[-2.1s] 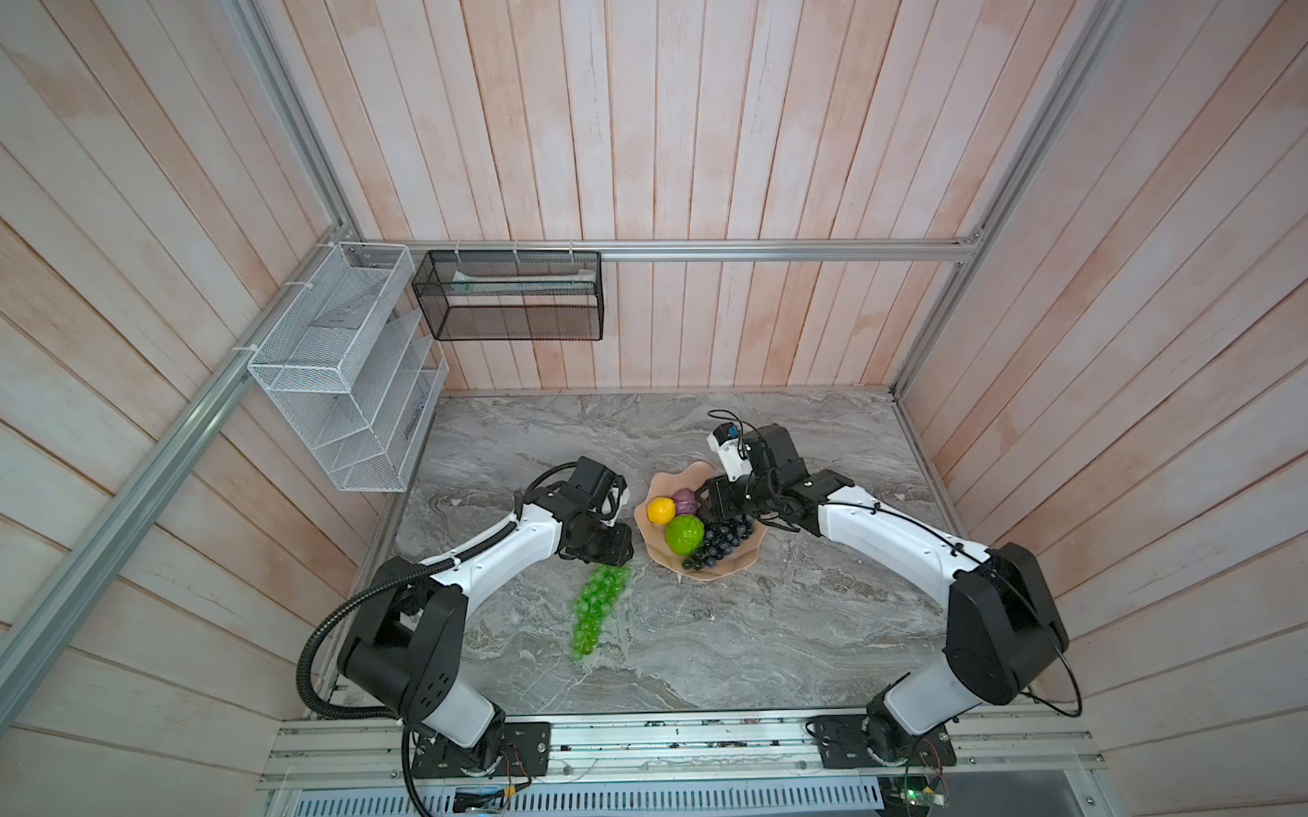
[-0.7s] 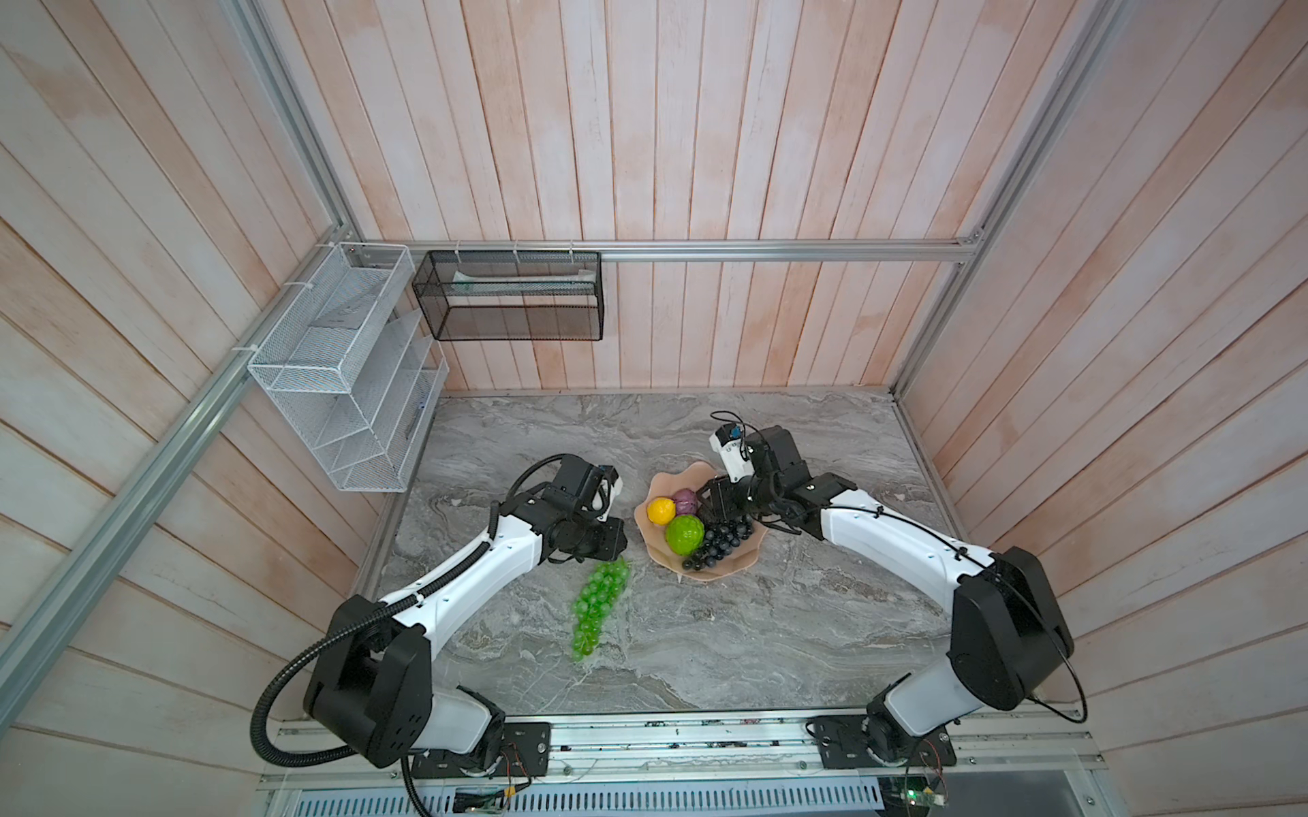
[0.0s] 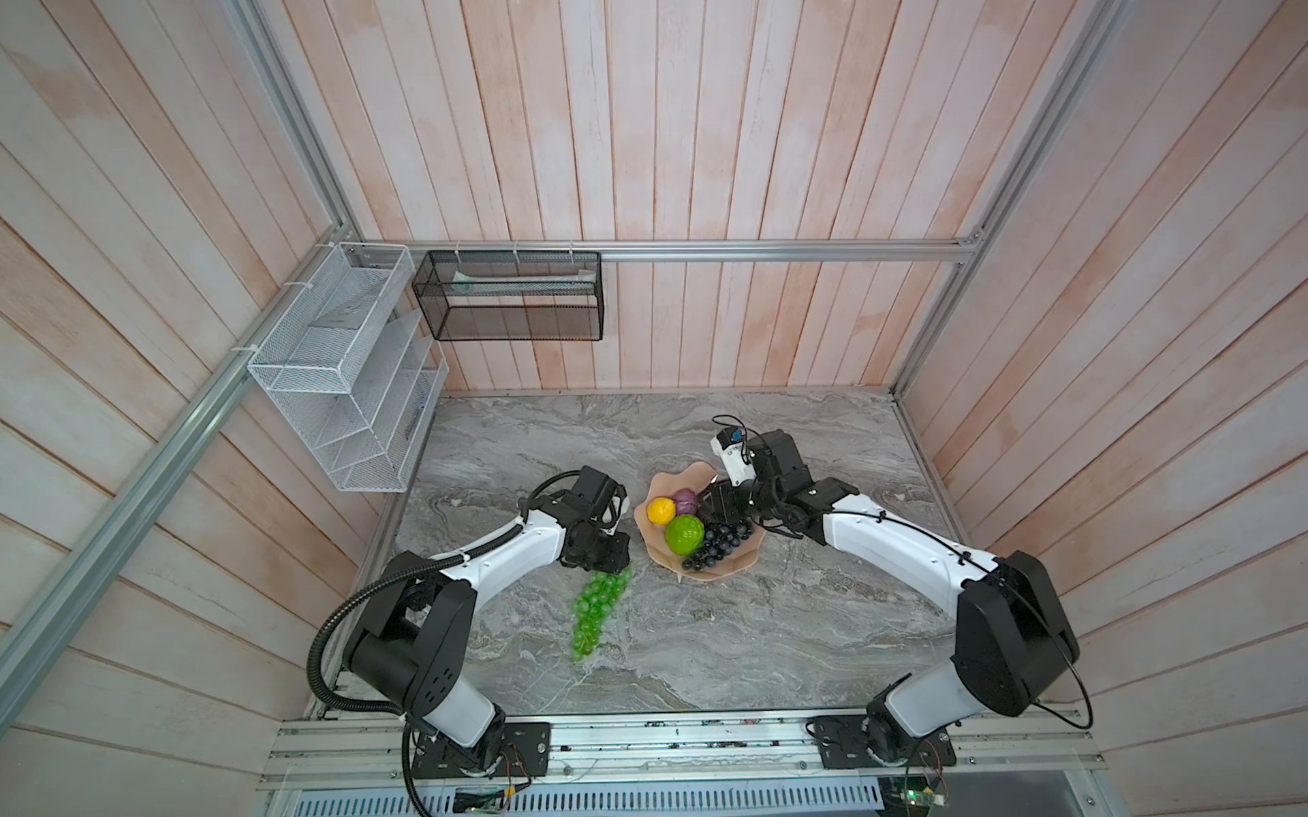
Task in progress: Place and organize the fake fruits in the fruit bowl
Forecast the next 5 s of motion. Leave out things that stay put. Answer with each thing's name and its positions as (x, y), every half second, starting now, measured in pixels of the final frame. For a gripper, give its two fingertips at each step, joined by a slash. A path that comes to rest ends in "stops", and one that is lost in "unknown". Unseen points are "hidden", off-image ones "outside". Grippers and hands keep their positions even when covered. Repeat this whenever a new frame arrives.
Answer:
green grape bunch: (597, 607) (599, 604) (615, 587) (660, 544) (724, 529) (753, 527) (746, 534) (728, 539) (706, 543) (685, 547) (685, 547)
robot's left gripper: (613, 560)/(628, 564) (622, 563)/(622, 563) (621, 553)/(621, 553) (660, 504)/(660, 504) (736, 499)/(736, 499) (771, 492)/(772, 492) (748, 511)/(748, 511) (717, 513)/(718, 513) (684, 521)/(684, 521) (666, 522)/(667, 521) (657, 501)/(670, 496)
robot's right gripper: (698, 498)/(717, 492) (698, 498)/(717, 492) (698, 497)/(717, 490) (712, 478)/(732, 473) (763, 464)/(784, 461) (769, 475)/(790, 473) (772, 479)/(794, 476) (765, 485)/(787, 483) (715, 515)/(732, 508) (696, 538)/(710, 531) (691, 547)/(705, 539)

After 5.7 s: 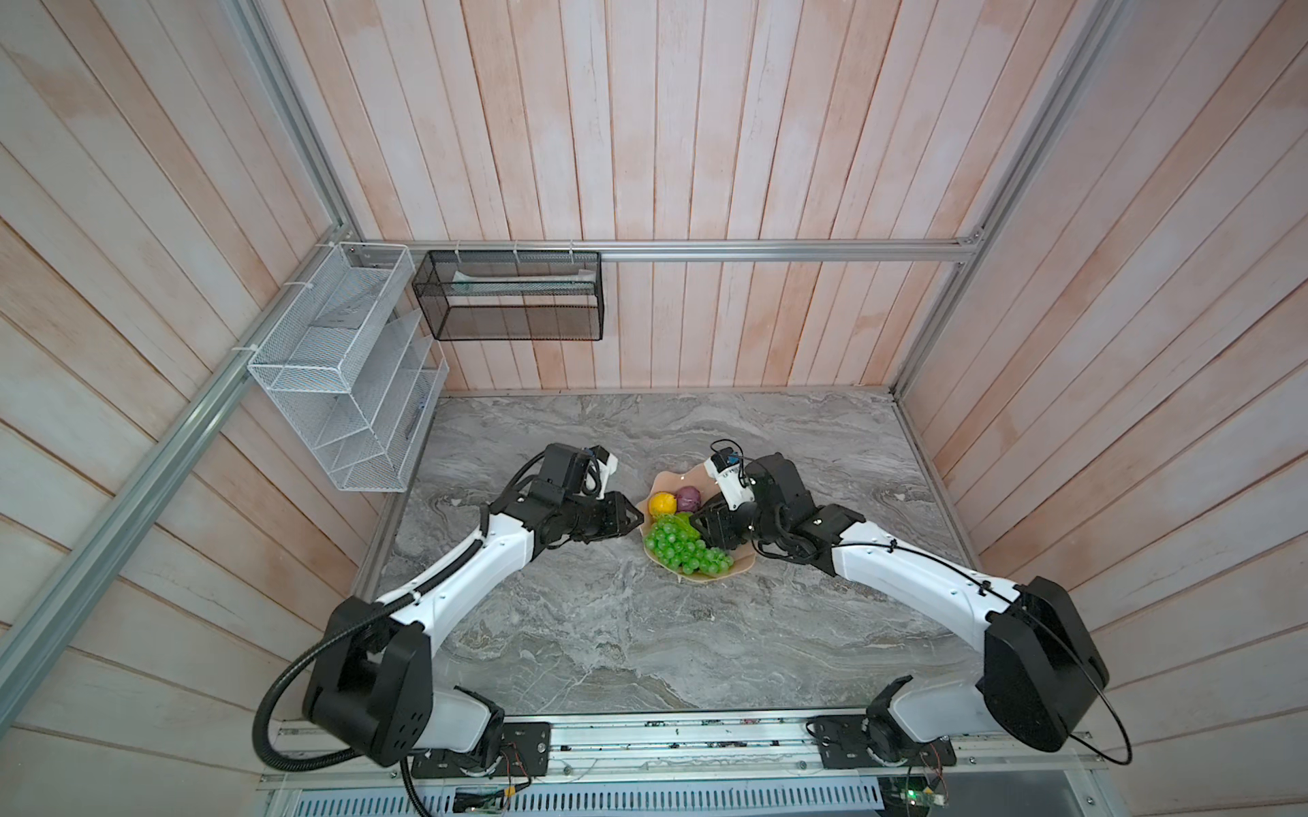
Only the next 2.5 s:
robot's left gripper: (630, 521)/(642, 518) (534, 475)/(576, 464) (480, 529)/(530, 520) (472, 505)/(522, 497) (471, 501)/(520, 492) unknown
robot's right gripper: (691, 520)/(709, 512) (785, 421)/(833, 418) (830, 493)/(882, 495) (834, 503)/(883, 508) (832, 492)/(881, 495) unknown

